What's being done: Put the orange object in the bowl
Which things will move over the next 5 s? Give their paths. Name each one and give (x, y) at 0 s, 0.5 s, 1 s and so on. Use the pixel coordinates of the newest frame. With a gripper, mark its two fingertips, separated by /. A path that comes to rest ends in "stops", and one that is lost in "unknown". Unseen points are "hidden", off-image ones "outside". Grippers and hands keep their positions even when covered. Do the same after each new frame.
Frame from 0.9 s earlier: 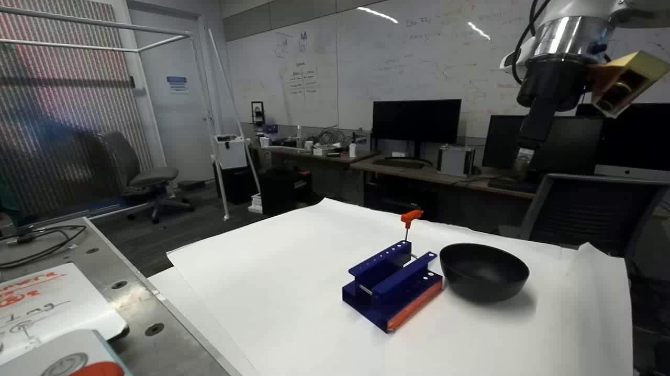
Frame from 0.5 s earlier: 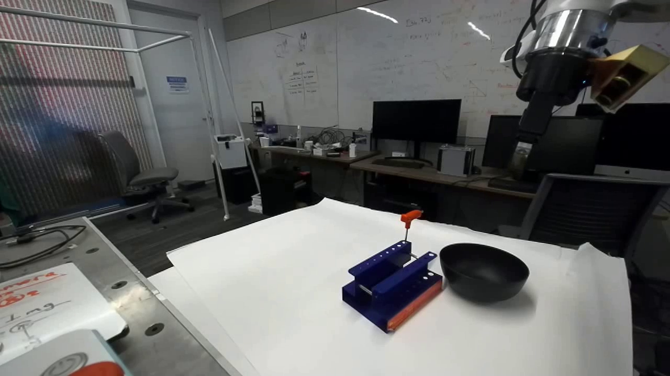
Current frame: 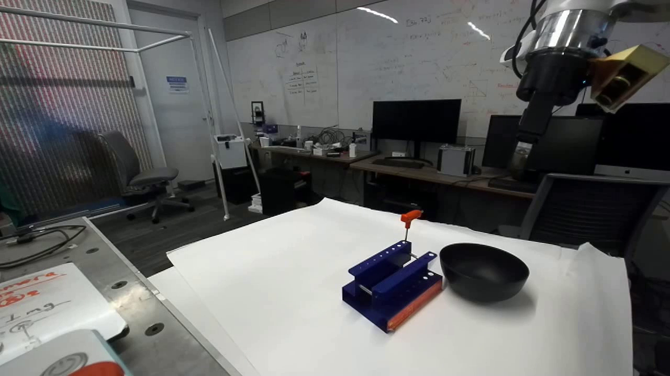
orange T-handle hex key: (409, 225) (409, 225) (409, 225) (409, 225) (409, 225) (406, 225) (406, 225) (410, 221) (442, 217) (474, 213) (470, 235)
gripper: (513, 175)/(515, 173) (470, 175)/(465, 176) (411, 182)/(385, 185) (427, 191)/(394, 195) (442, 212)/(404, 215) (426, 228)/(400, 228) (411, 228)/(402, 228) (405, 215)/(397, 215) (428, 153)/(419, 153) (481, 190)/(472, 193) (471, 236)/(463, 239)

